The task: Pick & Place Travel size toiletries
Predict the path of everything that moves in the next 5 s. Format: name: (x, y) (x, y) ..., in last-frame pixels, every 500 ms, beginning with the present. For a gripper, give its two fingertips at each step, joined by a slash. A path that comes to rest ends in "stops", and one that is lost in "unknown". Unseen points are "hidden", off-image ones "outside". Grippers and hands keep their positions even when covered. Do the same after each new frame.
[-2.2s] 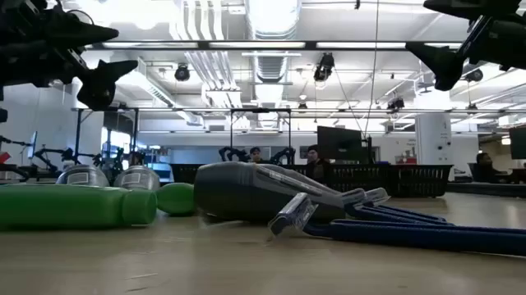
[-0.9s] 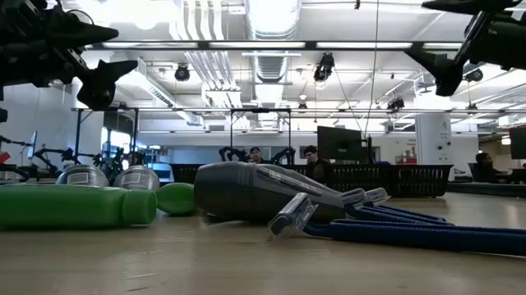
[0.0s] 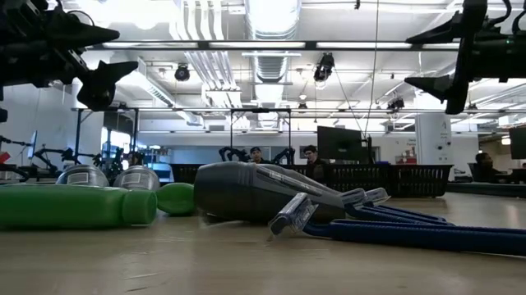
robot's right gripper: (405, 43)/(405, 79) (406, 42)/(406, 78) (419, 13)/(406, 51) outside outside outside outside outside/(349, 54) (361, 58)/(409, 118) (379, 100)/(435, 164) (411, 164)/(480, 191)

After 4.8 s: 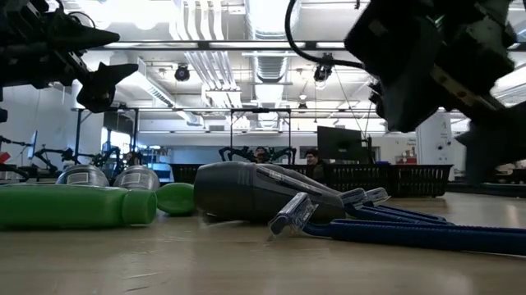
blue disposable razor: (403, 209) (403, 209) (403, 209) (403, 209) (403, 209) (413, 211) (422, 211) (425, 195) (418, 146) (394, 121) (388, 111)
robot's right gripper: (399, 138)/(473, 189) (370, 176)/(436, 195) (355, 197)/(405, 202) (356, 197)/(409, 203) (367, 205)/(413, 209) (380, 222)/(413, 223) (402, 225)/(406, 225) (408, 189)/(411, 189) (401, 147)/(404, 147) (386, 127)/(388, 127) (381, 112)/(383, 113)

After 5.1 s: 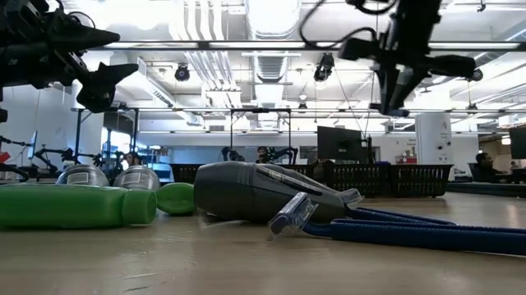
blue disposable razor: (389, 110) (398, 140) hidden hidden hidden hidden hidden hidden hidden hidden hidden
robot's right gripper: (388, 115)/(390, 115) (394, 144)/(396, 145) (401, 153)/(403, 153) (399, 178)/(402, 179) (397, 188)/(404, 189) (377, 169)/(398, 173) (366, 149)/(389, 158) (369, 162)/(398, 175) (349, 181)/(380, 193) (349, 177)/(392, 192) (345, 221)/(385, 229)

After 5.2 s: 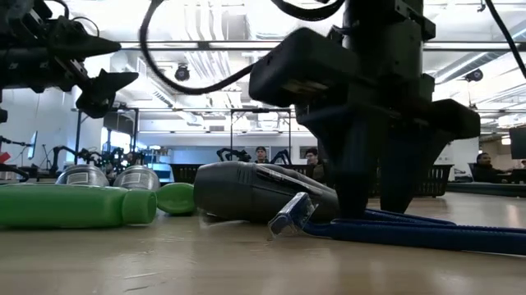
blue disposable razor: (392, 213) (402, 214) (393, 193) (379, 140) (390, 111) (401, 123) (401, 142) (401, 161) (404, 175) hidden hidden
blue disposable razor: (400, 231) (400, 231) (389, 229) (384, 229) stops
robot's right gripper: (358, 228)/(390, 226) (379, 229)/(388, 228) (383, 214)/(385, 214) (367, 140)/(370, 141) (392, 111)/(394, 111) (404, 122)/(406, 122) (396, 150)/(398, 150) (399, 163)/(400, 163) (398, 177)/(400, 177) (392, 178)/(402, 179) (365, 158)/(380, 161)

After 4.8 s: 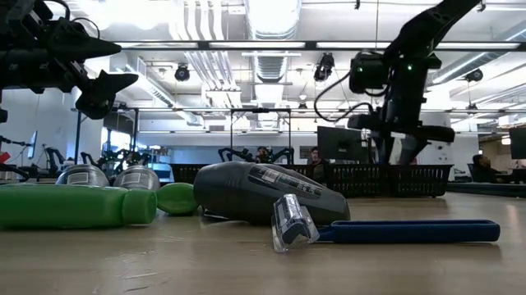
robot's left gripper: (136, 87)/(121, 61) (136, 87)/(121, 61) (136, 87)/(121, 61) (136, 87)/(121, 61) (138, 83)/(126, 52) (122, 102)/(119, 63) (68, 57)/(26, 25) (52, 114)/outside outside (30, 161)/outside (56, 189)/outside
robot's right gripper: (382, 171)/(396, 173) (350, 143)/(365, 147) (344, 132)/(356, 138) (336, 123)/(350, 131) (322, 113)/(333, 121) (318, 110)/(325, 116) (323, 113)/(326, 116) (344, 125)/(347, 127) (347, 127)/(352, 131) stops

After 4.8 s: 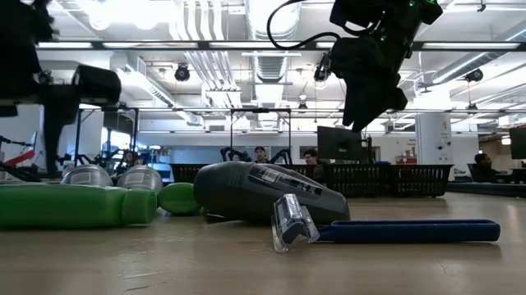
green shampoo bottle: (25, 196) (23, 196) (15, 191) (58, 141) (135, 103) (185, 113) (202, 130) (209, 141) (215, 151) hidden hidden
robot's left gripper: (51, 176)/outside (48, 204)/outside (31, 213)/outside (65, 143)/(24, 142) (167, 92)/(161, 83) (196, 125)/(195, 118) (215, 140)/(221, 132) (216, 131)/(205, 136) (216, 157)/(225, 155) (206, 167)/(219, 164) (209, 167)/(230, 158)
robot's right gripper: (345, 126)/(353, 132) (344, 125)/(354, 132) (345, 125)/(353, 132) (346, 126)/(352, 131) (337, 121)/(340, 125) (306, 73)/(306, 76) (308, 72)/(308, 77) (310, 71)/(310, 82) (313, 73)/(313, 88) stops

